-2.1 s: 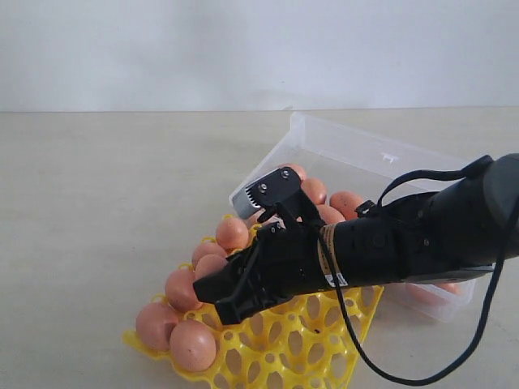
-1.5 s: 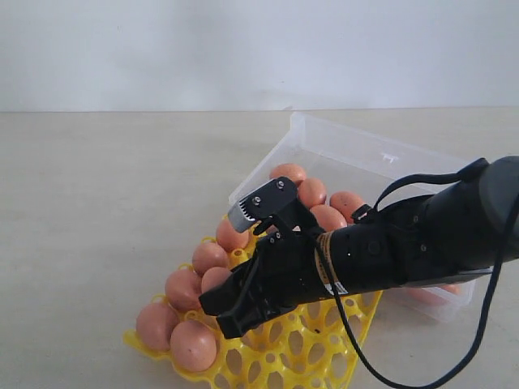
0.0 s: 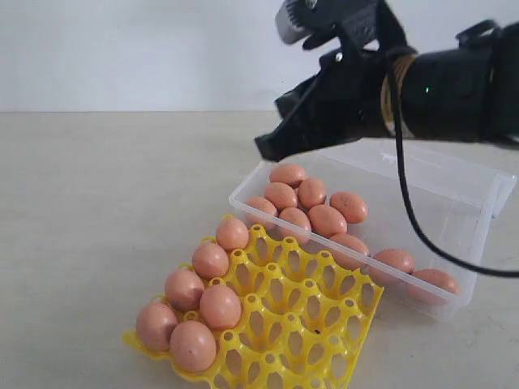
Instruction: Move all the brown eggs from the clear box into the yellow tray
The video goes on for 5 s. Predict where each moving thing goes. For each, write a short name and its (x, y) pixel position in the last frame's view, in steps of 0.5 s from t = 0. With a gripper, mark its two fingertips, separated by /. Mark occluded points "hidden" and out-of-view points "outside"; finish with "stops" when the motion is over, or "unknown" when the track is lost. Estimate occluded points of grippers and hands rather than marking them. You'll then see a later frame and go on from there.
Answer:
brown egg: (327, 220) (327, 220) (327, 220) (329, 222) (332, 224) (332, 223) (310, 132) (308, 100) (281, 36) (219, 91) (169, 171)
brown egg: (348, 207) (348, 207) (348, 207) (352, 205) (358, 203) (349, 202) (349, 202) (349, 202) (355, 208) hidden hidden
brown egg: (294, 225) (294, 225) (294, 225) (294, 220) (293, 213) (293, 211) (293, 209) (294, 209) (295, 208) hidden hidden
robot's right gripper: (277, 109)/(277, 109) (321, 174)/(322, 173) (294, 201)/(320, 181) (305, 225)/(328, 202) (313, 242)/(333, 218) (317, 236)/(336, 218) (284, 120)/(315, 114) (281, 112)/(314, 92) (247, 41)/(285, 10) (196, 100)/(227, 110) (137, 150)/(163, 155)

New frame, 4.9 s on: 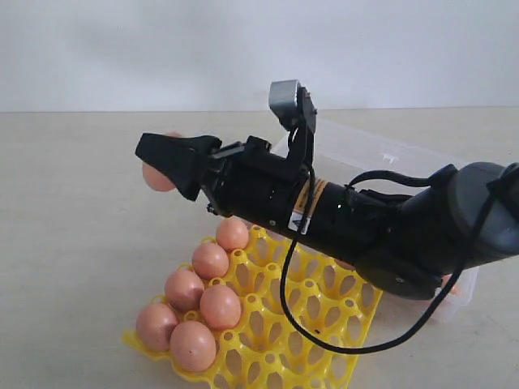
brown egg: (164, 162) (190, 207) (215, 236) (232, 251) (236, 247) (236, 247) (241, 262) (244, 273) stops
robot's right gripper: (142, 145)/(167, 153) (161, 206)/(190, 197) (198, 191)/(226, 181) (214, 269)/(237, 246) (213, 258)/(237, 236) (213, 258)/(237, 236) (210, 261)/(243, 232) (226, 198)/(244, 187) (407, 101)/(408, 100) (401, 205)/(401, 205) (394, 223)/(421, 205)

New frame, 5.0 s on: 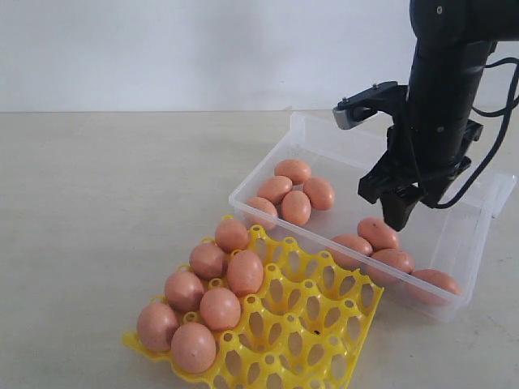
brown egg: (377, 233) (378, 234) (379, 235) (379, 236) (379, 238) (378, 239) (378, 240) (380, 238) (381, 227) (378, 200) hidden
brown egg: (350, 251) (349, 251) (347, 250) (346, 250) (345, 250) (344, 250) (342, 248) stops
robot's right gripper: (394, 223)/(421, 205) (377, 223)/(426, 190) (357, 238)/(405, 211) (358, 236)/(400, 204) (357, 231)/(398, 198) (365, 234)/(397, 195) (365, 249)/(389, 218) (366, 247)/(381, 228) (368, 250)/(383, 230) (360, 222)/(377, 203) (356, 119)/(380, 98)

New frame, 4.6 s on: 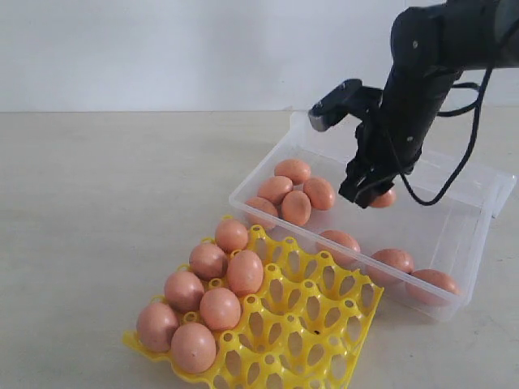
brown egg: (377, 194) hidden hidden hidden hidden hidden hidden (245, 219) (248, 223) (253, 230) (259, 237)
robot's right gripper: (359, 201)/(376, 181) (351, 99)/(377, 81) outside outside (233, 5)/outside outside (220, 92)/(246, 91) (225, 222)/(246, 208) (240, 219)/(262, 207) (246, 229)/(268, 218) (245, 238)/(269, 223)

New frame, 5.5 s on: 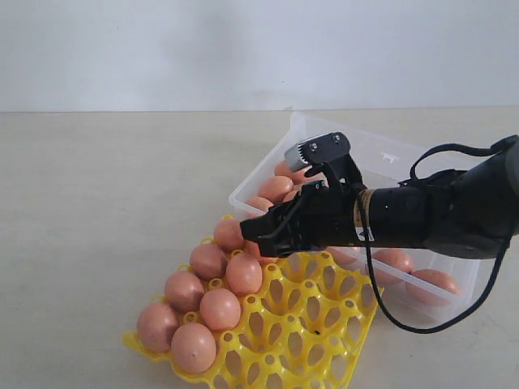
brown egg: (338, 247) (338, 247) (338, 247) (338, 247) (338, 247) (338, 247) (339, 247) (342, 243) (340, 221) (339, 199) (338, 186)
robot's right gripper: (243, 231)/(269, 217) (227, 13)/outside (441, 128)/(487, 104) (363, 187)/(394, 166) (343, 210)/(371, 190) (343, 223)/(361, 199) (326, 231)/(344, 209) (330, 253)/(347, 231) (332, 258)/(345, 240) (329, 251)/(344, 233) (309, 142)/(334, 130)

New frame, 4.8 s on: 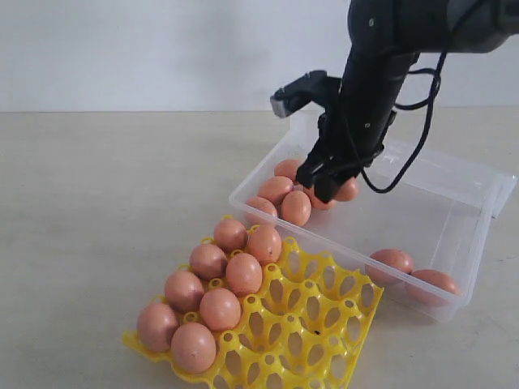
brown egg: (338, 186) hidden hidden hidden (238, 130) (199, 333) (211, 321) (230, 317) (230, 331) (224, 351) (235, 358)
robot's right gripper: (321, 195)/(340, 179) (299, 66)/(332, 61) outside outside (206, 121)/(228, 110) (177, 362)/(193, 327) (183, 327)/(206, 298) (213, 337)/(238, 312) (210, 340)/(235, 315) (193, 383)/(218, 352) (214, 379)/(238, 348)

